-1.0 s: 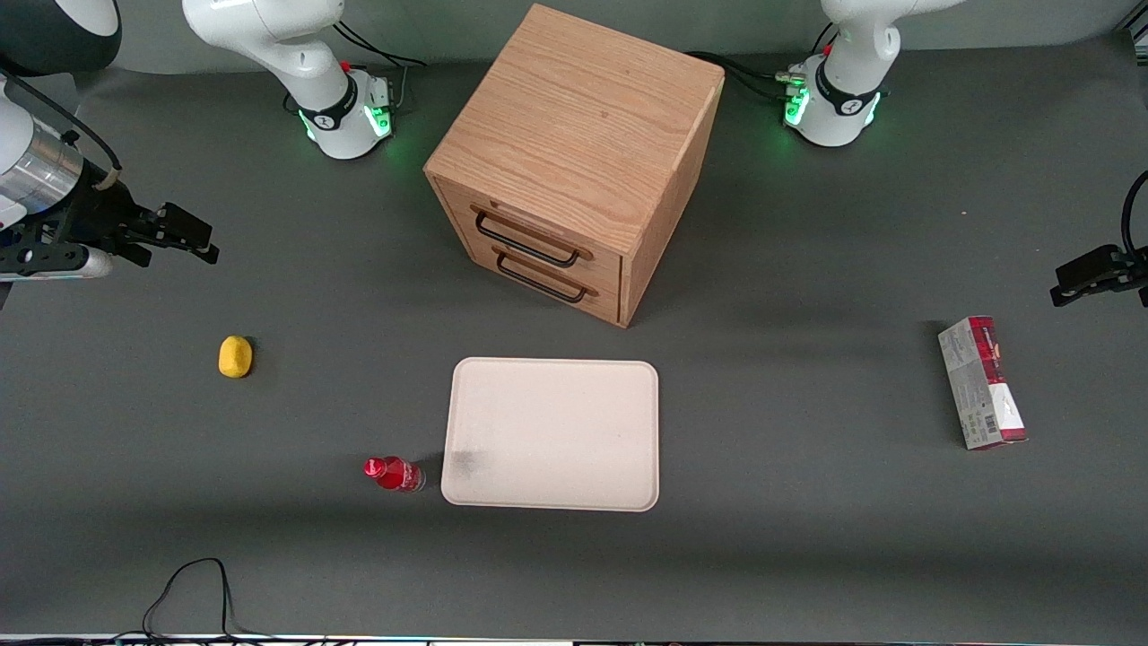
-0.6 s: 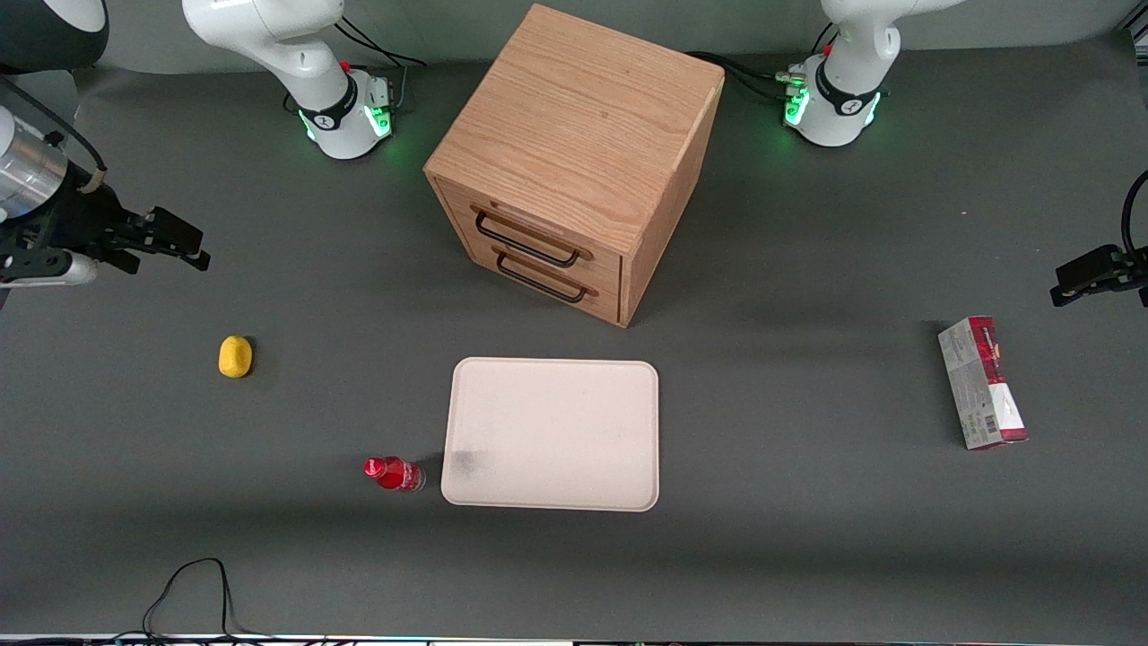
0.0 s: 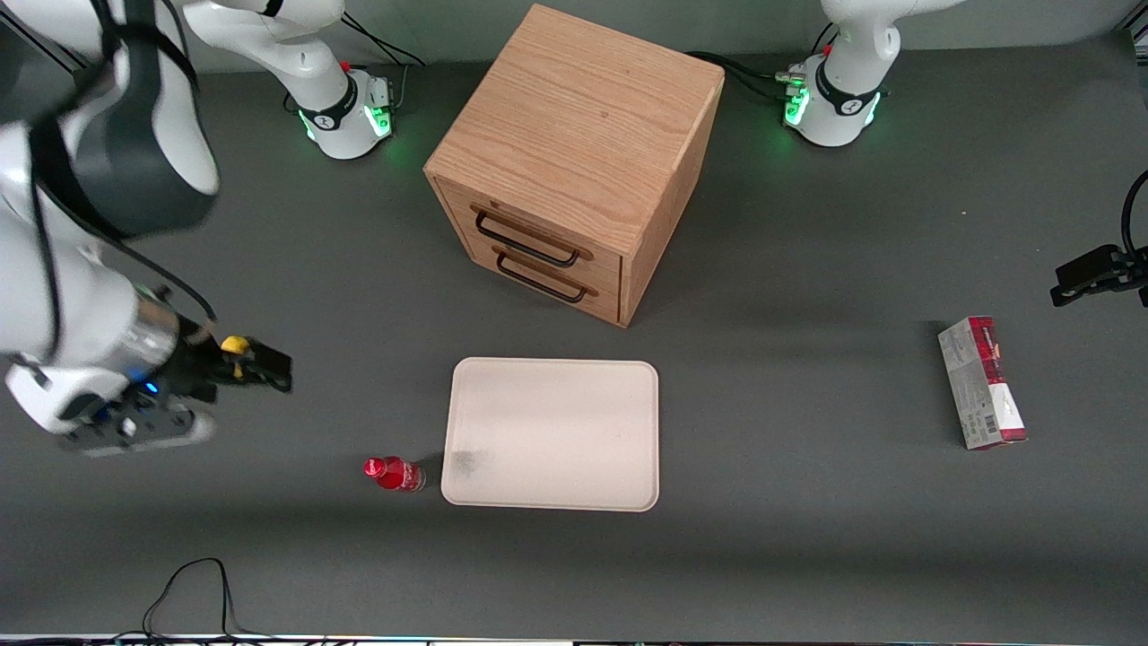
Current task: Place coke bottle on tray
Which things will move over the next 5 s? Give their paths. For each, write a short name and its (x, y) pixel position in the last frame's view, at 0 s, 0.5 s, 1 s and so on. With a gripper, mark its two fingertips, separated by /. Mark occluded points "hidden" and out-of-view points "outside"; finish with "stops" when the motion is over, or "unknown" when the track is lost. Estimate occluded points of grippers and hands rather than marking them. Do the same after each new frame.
red coke bottle: (395, 474) (395, 474) (395, 474) (395, 474) (395, 474) (380, 467) (364, 424) (441, 449) (466, 464) stops
gripper: (219, 394)/(288, 385) (314, 476)/(373, 469) (348, 472)/(403, 466) (354, 466)/(405, 460) (372, 469)/(391, 466) (355, 458)/(375, 455) (334, 410)/(358, 405) (414, 438)/(435, 432) (446, 457)/(465, 450) (440, 461)/(472, 450) (371, 448)/(433, 432)

